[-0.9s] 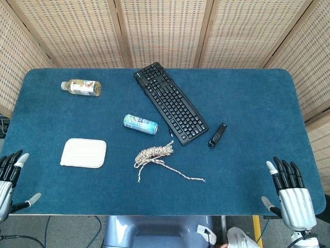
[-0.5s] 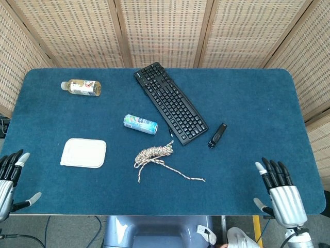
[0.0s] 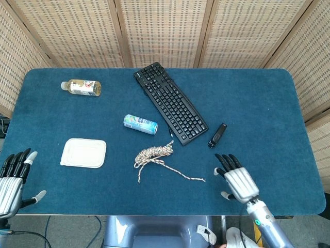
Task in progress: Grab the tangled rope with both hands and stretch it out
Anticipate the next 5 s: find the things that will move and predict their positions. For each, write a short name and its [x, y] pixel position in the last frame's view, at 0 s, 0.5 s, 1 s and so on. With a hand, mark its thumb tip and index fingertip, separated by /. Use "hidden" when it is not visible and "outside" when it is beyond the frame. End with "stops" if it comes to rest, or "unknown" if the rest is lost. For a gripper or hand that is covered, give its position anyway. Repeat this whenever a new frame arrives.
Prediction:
left robot hand: [45, 192]/[37, 152] [48, 191]/[40, 152] [49, 191]/[41, 152] [49, 191]/[42, 152] [50, 192]/[44, 152] [71, 179]/[78, 151] [116, 171]/[126, 161] [137, 175]/[143, 171] [141, 177]/[145, 175] stops
right robot hand: [222, 193]/[216, 173] [203, 182]/[199, 171] [199, 183]/[196, 175] [196, 182]/[193, 176] [195, 181]/[192, 176] [195, 180]/[192, 176] [194, 179]/[191, 175] stops

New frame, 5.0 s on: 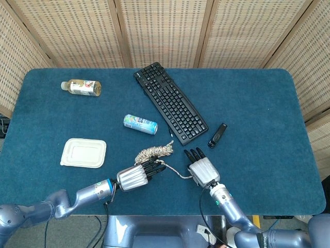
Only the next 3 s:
left robot hand: [143, 177]/[145, 175] [135, 171]/[137, 168] [100, 149]/[102, 147] [85, 149]/[87, 146] [78, 150]/[82, 142] [63, 158]/[68, 127] [39, 180]/[24, 141]
right robot hand: [194, 178]/[192, 174] [199, 173]/[196, 169] [227, 154]/[225, 150] [238, 153]/[236, 149] [242, 155]/[239, 144] [241, 164]/[239, 131] [252, 182]/[254, 148]

